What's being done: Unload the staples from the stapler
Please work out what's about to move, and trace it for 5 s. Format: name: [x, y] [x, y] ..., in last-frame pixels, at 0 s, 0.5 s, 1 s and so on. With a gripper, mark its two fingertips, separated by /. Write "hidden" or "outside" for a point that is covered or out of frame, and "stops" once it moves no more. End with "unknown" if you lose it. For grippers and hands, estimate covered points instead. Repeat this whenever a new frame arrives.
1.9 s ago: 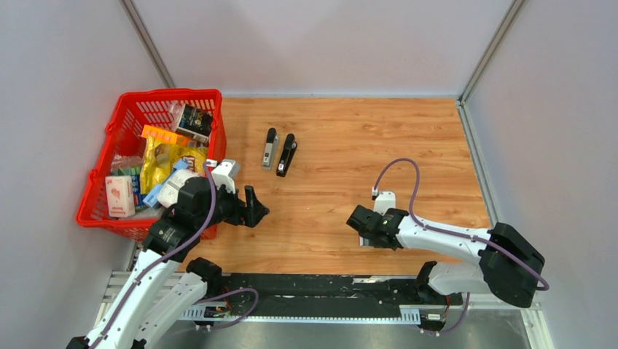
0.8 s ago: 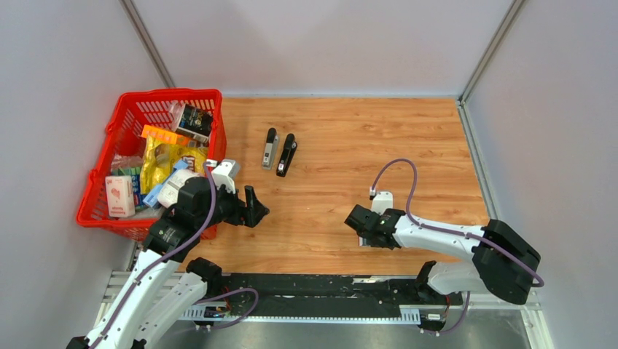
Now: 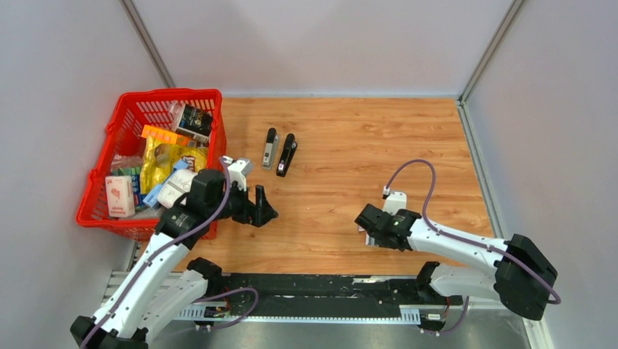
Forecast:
small white staple box: [368, 224] [368, 224] [368, 224] [368, 224] [368, 224] [368, 224] [365, 224] [353, 225] [347, 225] stops
small inner tray with staples: [375, 240] [384, 238] [393, 237] [395, 233] [393, 228] [390, 223] [386, 223] [374, 226] [369, 229] stops
robot's left gripper: [257, 207]/[277, 213] [269, 205]/[289, 209] [293, 210]/[314, 214] [288, 211]/[311, 214] [292, 211]/[302, 212] [308, 214]/[308, 214] [311, 216]/[311, 216] [303, 220]/[303, 220] [294, 217]/[294, 217] [300, 220]/[300, 220] [317, 225]/[317, 225]
robot's right gripper: [387, 238]/[387, 238] [395, 242]/[396, 242] [405, 242]/[406, 242] [408, 235]/[408, 235] [406, 227]/[406, 227] [401, 224]/[401, 225] [399, 224]/[399, 224] [386, 225]/[386, 225] [374, 224]/[375, 224] [379, 230]/[379, 230] [376, 230]/[376, 230]

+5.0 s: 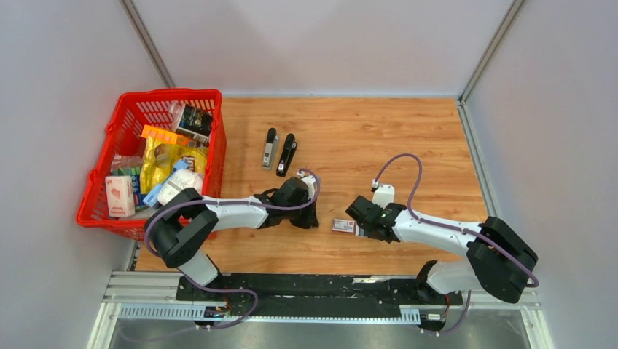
small inner tray with staples: [365, 230] [365, 230] [362, 228] [360, 227] hidden hidden hidden hidden hidden hidden [345, 229]

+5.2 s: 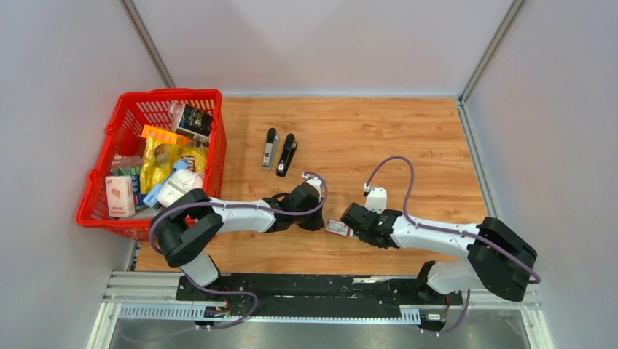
robot's right gripper: [370, 231]/[370, 231] [370, 232]/[370, 232] [367, 231]/[367, 231] [366, 229]/[366, 229] [367, 228]/[367, 228] [360, 228]/[360, 228] [355, 228]/[355, 228] [359, 228]/[362, 228] [367, 230]/[368, 230] [359, 231]/[359, 231] [356, 230]/[356, 230]

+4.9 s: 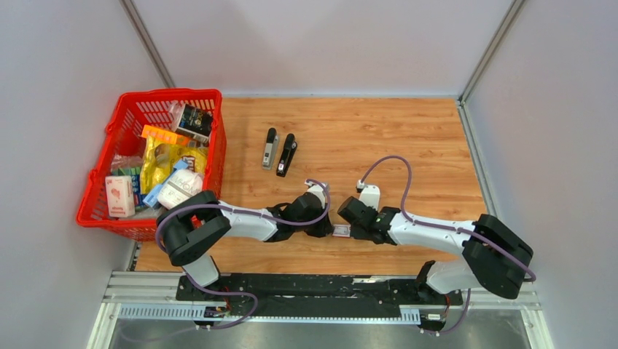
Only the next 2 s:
robot's left gripper: [333, 231]/[333, 231] [327, 231]/[327, 232] [294, 222]/[311, 227] [267, 209]/[291, 215] [243, 195]/[270, 200]
robot's right gripper: [356, 230]/[356, 230] [365, 229]/[368, 229] [366, 218]/[392, 220] [370, 205]/[401, 207] [372, 195]/[405, 198]

